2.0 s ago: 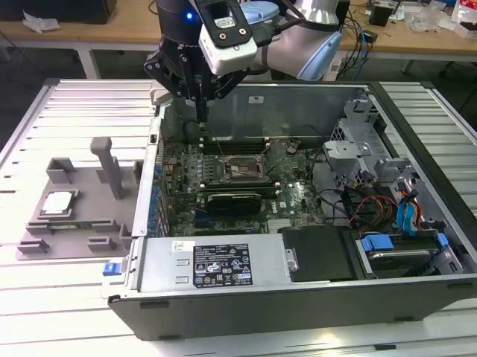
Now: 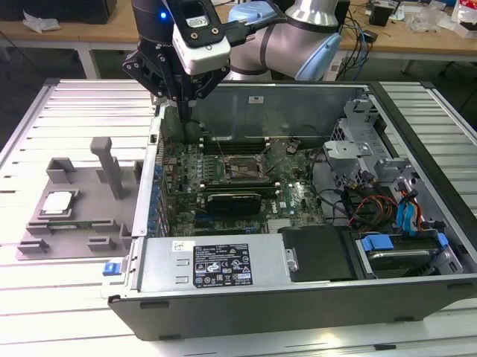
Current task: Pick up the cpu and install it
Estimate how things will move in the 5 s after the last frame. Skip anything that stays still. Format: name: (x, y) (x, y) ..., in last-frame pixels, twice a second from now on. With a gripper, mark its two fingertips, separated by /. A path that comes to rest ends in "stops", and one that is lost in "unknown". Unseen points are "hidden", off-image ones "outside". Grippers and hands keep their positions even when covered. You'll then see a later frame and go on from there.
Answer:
gripper: (187, 123)/(187, 123) (184, 123)/(184, 123) (180, 123)/(179, 123) (176, 123)/(176, 123) (171, 123)/(170, 123) (165, 123)/(164, 123) (160, 123)/(159, 123) (154, 123)/(153, 123) (148, 123)/(148, 123) (142, 123)/(141, 123) (131, 124)/(131, 124)

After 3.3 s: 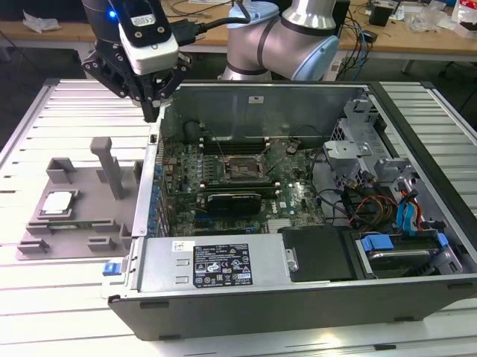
gripper: (156, 123)/(156, 123) (150, 123)/(150, 123) (145, 123)/(144, 123) (135, 124)/(135, 124) (127, 124)/(127, 124) (122, 124)/(121, 124) (116, 124)/(116, 124) (109, 126)/(109, 126) (102, 126)/(101, 126) (95, 127)/(95, 127) (85, 127)/(84, 127)

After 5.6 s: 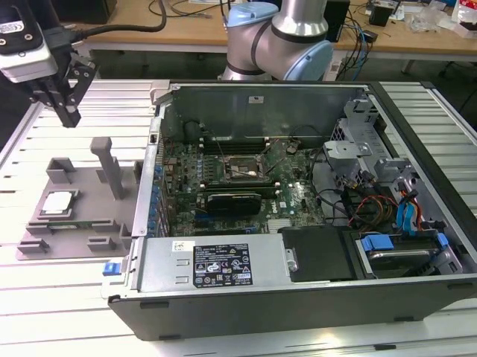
gripper: (78, 129)/(78, 129) (69, 136)/(69, 136) (60, 145)/(59, 145) (57, 150)/(57, 150) (57, 153)/(57, 153) (56, 155)/(55, 155) (55, 156)/(55, 156) (55, 156)/(55, 156) (53, 158)/(53, 158) (50, 159)/(50, 159) (47, 160)/(47, 160)

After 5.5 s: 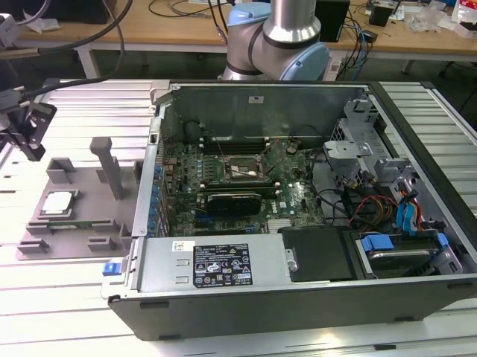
gripper: (43, 161)/(43, 161) (40, 163)/(39, 163) (35, 164)/(35, 164) (31, 167)/(31, 167) (33, 172)/(33, 172) (38, 178)/(38, 178) (44, 181)/(44, 181) (51, 187)/(51, 187) (57, 195)/(57, 195) (58, 198)/(58, 198) (63, 198)/(54, 198)

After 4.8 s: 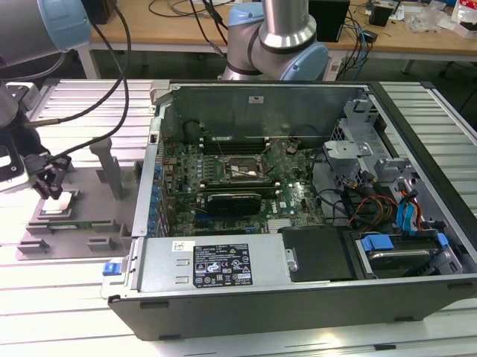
gripper: (61, 198)/(55, 198) (68, 198)/(48, 198) (73, 197)/(42, 197) (74, 199)/(43, 200) (77, 203)/(46, 205) stops

